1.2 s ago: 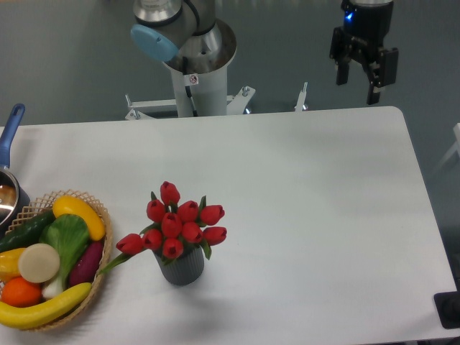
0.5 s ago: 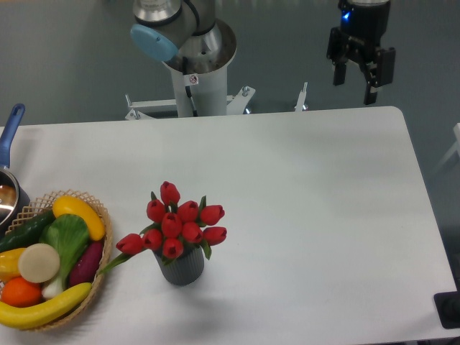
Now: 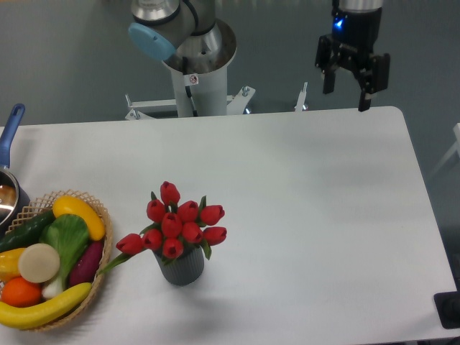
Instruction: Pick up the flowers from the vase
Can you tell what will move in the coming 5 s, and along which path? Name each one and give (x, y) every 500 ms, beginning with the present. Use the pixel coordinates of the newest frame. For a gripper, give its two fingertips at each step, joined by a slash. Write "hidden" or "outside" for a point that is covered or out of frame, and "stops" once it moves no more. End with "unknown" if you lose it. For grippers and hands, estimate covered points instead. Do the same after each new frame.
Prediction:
red tulip bouquet: (176, 230) (176, 230) (176, 230) (176, 230) (176, 230) (176, 230) (176, 230) (176, 230) (174, 230) (170, 231) (166, 230)
gripper: (361, 108)/(329, 91) (332, 139)/(291, 123) (274, 171)/(234, 147) (241, 181)/(204, 153) (221, 208)/(188, 177) (230, 222)/(196, 191) (213, 238)/(183, 204) (196, 241)/(168, 206) (188, 247)/(161, 211) (182, 250)/(159, 218) (175, 247)/(161, 228)

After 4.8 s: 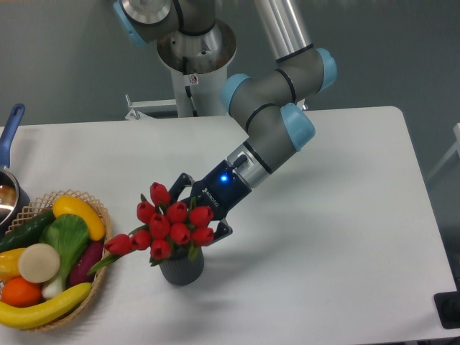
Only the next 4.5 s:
red tulip bouquet: (167, 231) (165, 230) (163, 225) (162, 216) (163, 206) (165, 193) (174, 179) (198, 172) (252, 166) (321, 161)
gripper: (177, 249)/(160, 226) (173, 245)/(162, 229) (175, 244)/(164, 228) (172, 233)/(159, 217) (170, 225)/(157, 209) (172, 218)/(157, 201) (176, 202)/(160, 186) (202, 195)/(184, 179) (256, 189)/(236, 175) (332, 186)/(310, 174)

